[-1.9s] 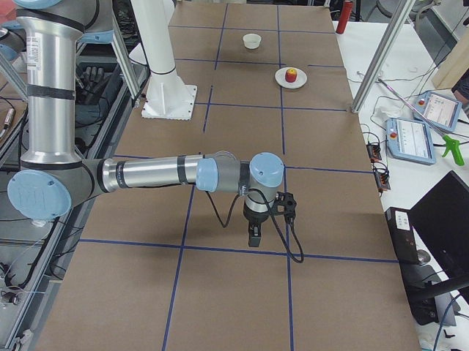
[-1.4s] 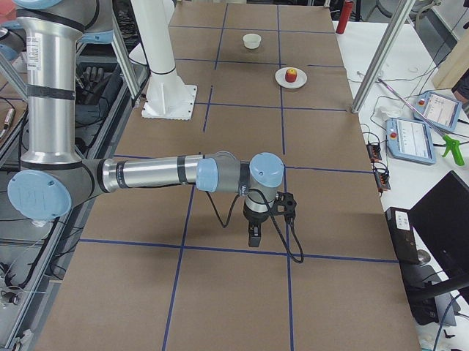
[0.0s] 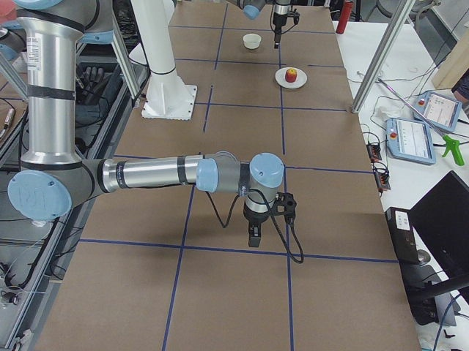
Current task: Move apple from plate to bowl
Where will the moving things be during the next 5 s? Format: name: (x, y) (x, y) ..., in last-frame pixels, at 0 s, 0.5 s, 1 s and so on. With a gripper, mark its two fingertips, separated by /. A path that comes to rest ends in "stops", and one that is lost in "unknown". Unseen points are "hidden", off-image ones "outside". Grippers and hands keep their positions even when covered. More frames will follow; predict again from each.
red and yellow apple: (291, 75) (291, 75) (291, 75) (291, 75) (291, 75) (283, 63) (274, 50) (265, 39) (258, 35) (253, 34) (254, 36)
robot's left gripper: (273, 45)/(273, 52) (282, 62)/(282, 70) (289, 68)/(290, 77) (288, 73)/(289, 82) (288, 76)/(288, 84) (290, 74)/(290, 80) (280, 56)/(280, 62) (260, 39)/(258, 45) (251, 35)/(249, 40) (252, 37)/(250, 42) (252, 38)/(251, 44)

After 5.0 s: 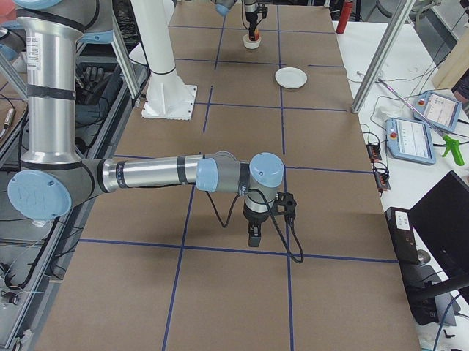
robot's left gripper: (252, 38)/(251, 44) (252, 37)/(250, 44) (253, 30)/(250, 36) (261, 4)/(257, 11) outside/(259, 3) stops

